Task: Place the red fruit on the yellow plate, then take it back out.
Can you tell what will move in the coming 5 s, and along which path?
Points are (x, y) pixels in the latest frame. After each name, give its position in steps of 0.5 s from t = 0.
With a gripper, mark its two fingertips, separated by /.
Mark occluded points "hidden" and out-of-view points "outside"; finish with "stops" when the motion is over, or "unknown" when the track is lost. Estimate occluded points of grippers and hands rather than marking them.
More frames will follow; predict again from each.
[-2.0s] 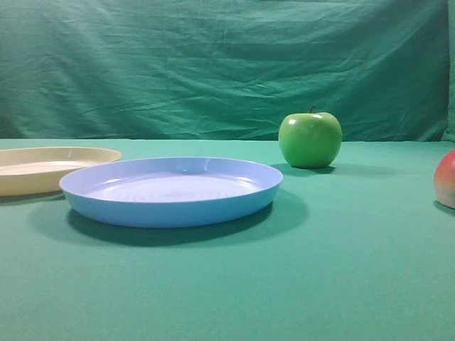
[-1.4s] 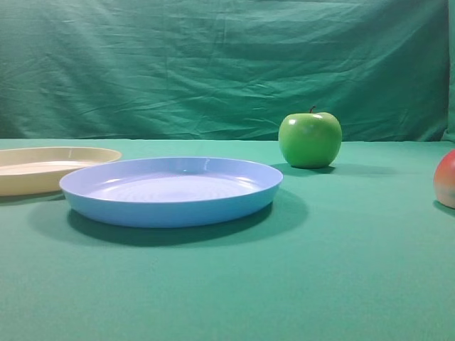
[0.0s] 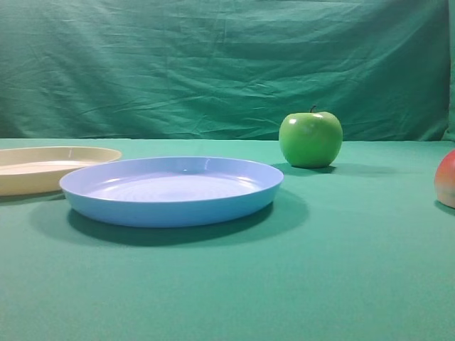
red fruit: (452, 179) (452, 179) (452, 179) (452, 179) (452, 179) (452, 179) (402, 123) (332, 45) (216, 10) (97, 38) (59, 90)
black robot gripper: outside outside outside outside (438, 135)/(454, 131) (441, 174)/(454, 167) (388, 132)/(407, 123) (313, 51)/(341, 42) (194, 15)/(229, 5) (76, 45)/(114, 36) (40, 99)/(79, 87)

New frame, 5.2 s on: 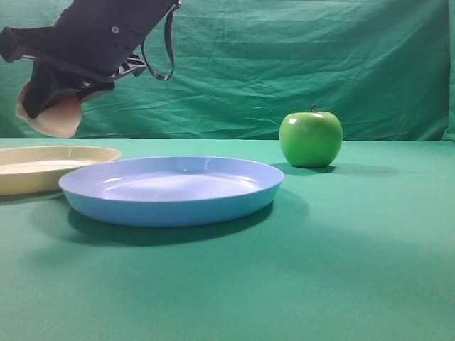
red fruit: (50, 107) (44, 140) (28, 153) stops
black robot gripper: (31, 117)/(70, 104) (7, 126)/(71, 118) (53, 20)/(96, 38) outside outside outside outside outside outside outside outside

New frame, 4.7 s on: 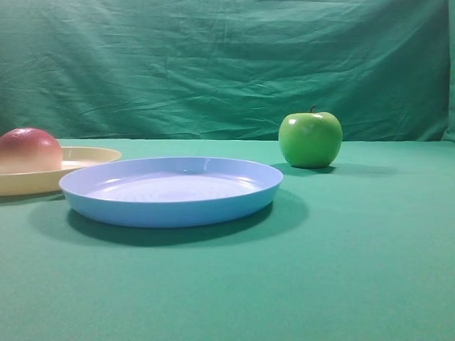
black robot gripper: outside outside outside outside outside outside outside outside outside (13, 62)/(55, 65) (2, 103)/(77, 108)

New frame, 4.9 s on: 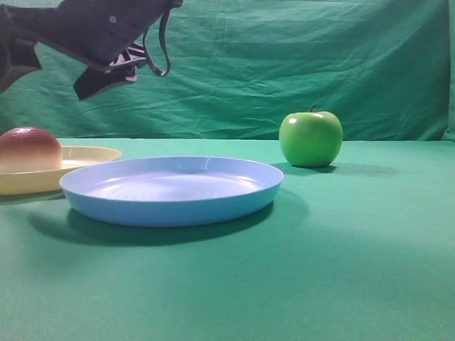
red fruit: (28, 153) (28, 150) (34, 82) (39, 14) hidden hidden hidden (448, 0) (449, 45) (447, 107) (439, 133)
black robot gripper: (0, 92)/(79, 97) (10, 151)/(67, 159) (15, 83)/(60, 87) (19, 15)/(53, 16) outside outside outside outside outside (438, 119)/(454, 113) (415, 114)/(454, 110)

